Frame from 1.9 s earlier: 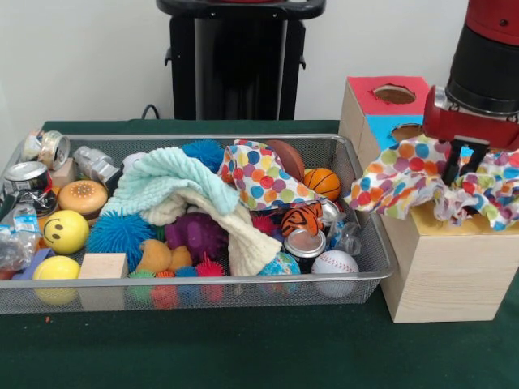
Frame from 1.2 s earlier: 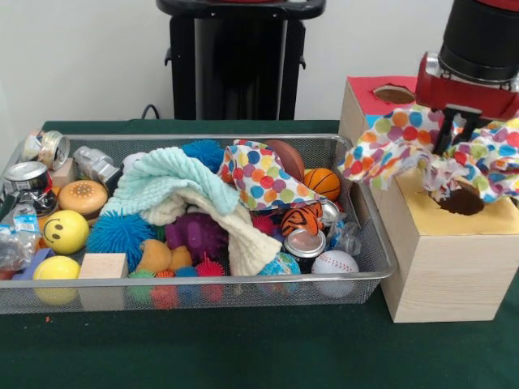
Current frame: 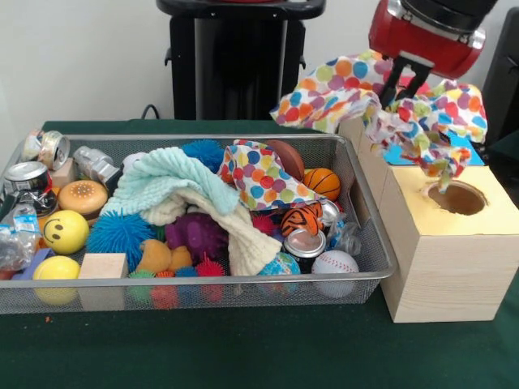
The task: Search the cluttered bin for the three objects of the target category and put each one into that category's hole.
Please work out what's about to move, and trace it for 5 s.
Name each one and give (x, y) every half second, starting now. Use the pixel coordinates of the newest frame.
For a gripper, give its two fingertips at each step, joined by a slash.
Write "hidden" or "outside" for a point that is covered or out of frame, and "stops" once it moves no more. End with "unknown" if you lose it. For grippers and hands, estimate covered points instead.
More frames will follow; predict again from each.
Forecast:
polka-dot wrapping paper: (388, 112) (394, 146) (390, 160) (384, 158) (386, 147) (396, 147) (413, 158) (432, 171) (432, 166) (416, 147) (425, 143)
gripper: (379, 116)/(379, 116) (389, 152)/(389, 152) (384, 171)/(384, 171) (378, 171)/(378, 171) (384, 157)/(384, 157) (401, 149)/(401, 149) (415, 160)/(415, 160) (458, 183)/(458, 183) (428, 168)/(428, 168) (402, 140)/(402, 140) (417, 139)/(417, 139)

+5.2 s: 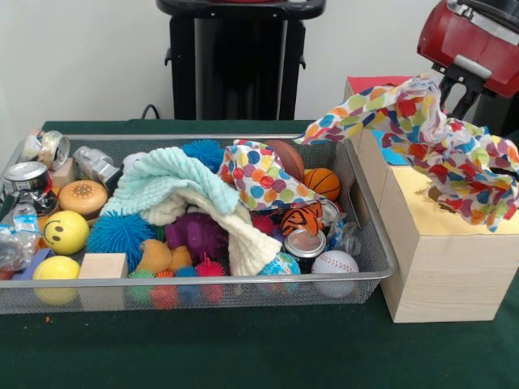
polka-dot wrapping paper: (431, 144) (444, 143) (454, 143) (459, 147) (456, 153) (443, 154) (430, 153) (420, 153) (409, 160) (407, 163) (417, 169)
gripper: (423, 140)/(423, 140) (441, 140)/(441, 140) (458, 139)/(458, 139) (464, 146)/(464, 146) (454, 158)/(454, 158) (435, 155)/(435, 155) (425, 154)/(425, 154) (402, 160)/(402, 160) (387, 171)/(387, 171) (392, 177)/(392, 177) (401, 181)/(401, 181)

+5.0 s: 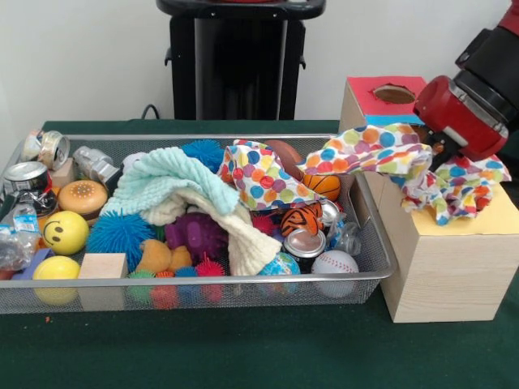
polka-dot wrapping paper: (417, 169) (435, 177) (441, 184) (448, 193) (449, 194) (449, 195) stops
gripper: (401, 181)/(401, 181) (425, 190)/(425, 190) (439, 201)/(439, 201) (443, 225)/(443, 225) (444, 227)/(444, 227) (445, 232)/(445, 232) (445, 238)/(445, 238) (446, 240)/(446, 240) stops

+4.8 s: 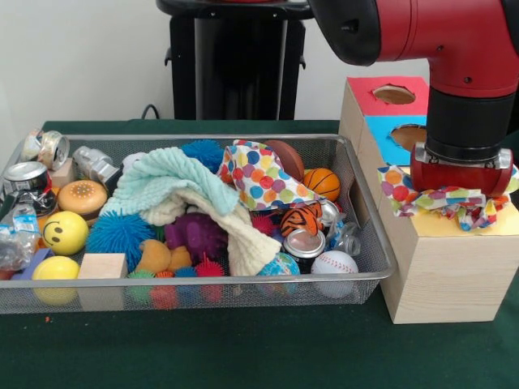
polka-dot wrapping paper: (450, 199) (450, 197) (450, 197) (450, 196) (449, 188) (448, 179) stops
gripper: (449, 242)/(443, 241) (449, 241)/(444, 240) (449, 240)/(443, 239) (449, 240)/(443, 239) (450, 228)/(442, 227) (456, 178)/(439, 176) (473, 149)/(436, 145) (475, 139)/(436, 134) (407, 115)/(406, 114) (346, 135)/(346, 135) (351, 204)/(351, 204)

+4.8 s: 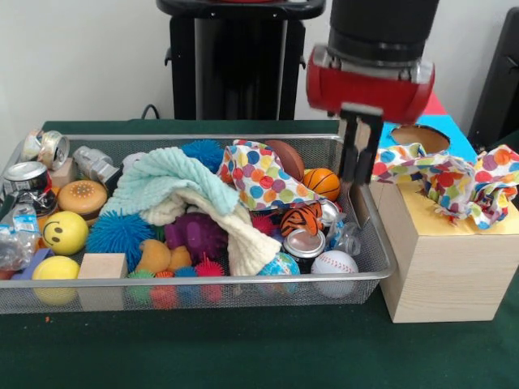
polka-dot wrapping paper: (448, 179) (448, 179) (451, 178) (454, 175) (454, 178) (454, 182) (455, 182) (461, 175) (473, 170) (482, 181) (484, 190)
gripper: (346, 178)/(346, 178) (369, 228)/(369, 228) (405, 207)/(405, 207) (427, 166)/(427, 166) (426, 174)/(426, 174) (429, 201)/(429, 201) (429, 202)/(429, 202) (437, 192)/(437, 192) (471, 155)/(471, 155) (491, 189)/(491, 189) (498, 197)/(498, 197)

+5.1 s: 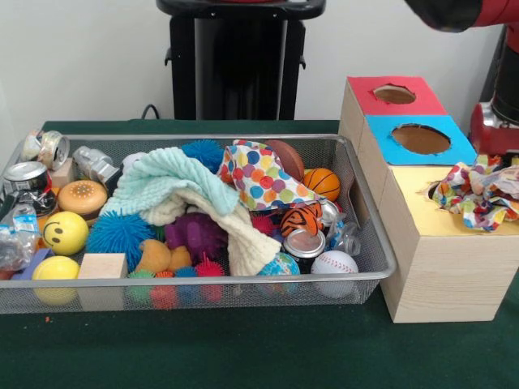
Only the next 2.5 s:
polka-dot wrapping paper: (484, 191) (476, 188) (460, 187) (442, 192) (431, 202) (443, 192)
gripper: (500, 199)/(500, 199) (485, 197)/(485, 197) (444, 193)/(444, 193) (413, 211)/(413, 211) (414, 214)/(414, 214) (422, 203)/(422, 203)

